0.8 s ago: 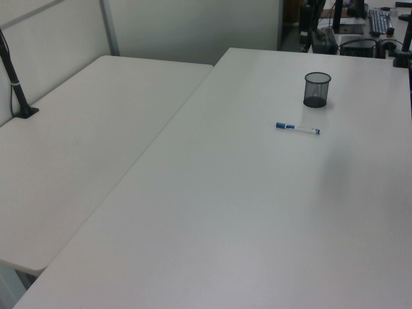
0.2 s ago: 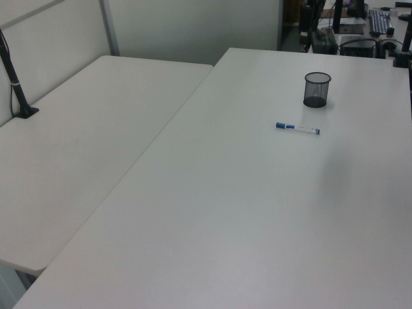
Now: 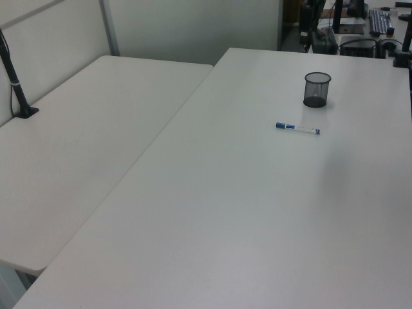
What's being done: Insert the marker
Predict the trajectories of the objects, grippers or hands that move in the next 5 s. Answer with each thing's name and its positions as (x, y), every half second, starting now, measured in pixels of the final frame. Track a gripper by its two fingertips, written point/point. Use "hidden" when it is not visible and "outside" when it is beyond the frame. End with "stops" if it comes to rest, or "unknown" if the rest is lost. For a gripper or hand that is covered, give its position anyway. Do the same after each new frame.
blue and white marker: (298, 129) (298, 129) (298, 129) (298, 129) (298, 129) (298, 129) (298, 129) (298, 129) (298, 129) (297, 129) (295, 108)
gripper: (312, 31)/(304, 43) (313, 31)/(304, 44) (312, 31)/(304, 44) (316, 35)/(313, 49) (313, 57)/(311, 72) (299, 76)/(296, 92) (293, 98)/(285, 112) (286, 111)/(277, 124) (283, 120)/(276, 129) (281, 125)/(278, 130) (279, 109)/(276, 112)

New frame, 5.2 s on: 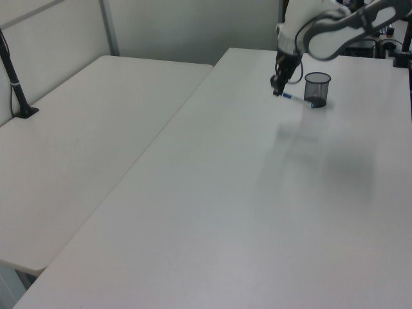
blue and white marker: (294, 99) (306, 61) (314, 48) (308, 62) (310, 70) (312, 82) (313, 87) stops
gripper: (279, 90)/(277, 92) (292, 48)/(288, 50) (303, 34)/(300, 36) (297, 47)/(294, 50) (297, 55)/(295, 58) (301, 59)/(297, 64) (307, 47)/(295, 58) (306, 34)/(291, 44) (302, 28)/(285, 35) (317, 21)/(300, 29) (312, 32)/(299, 41)

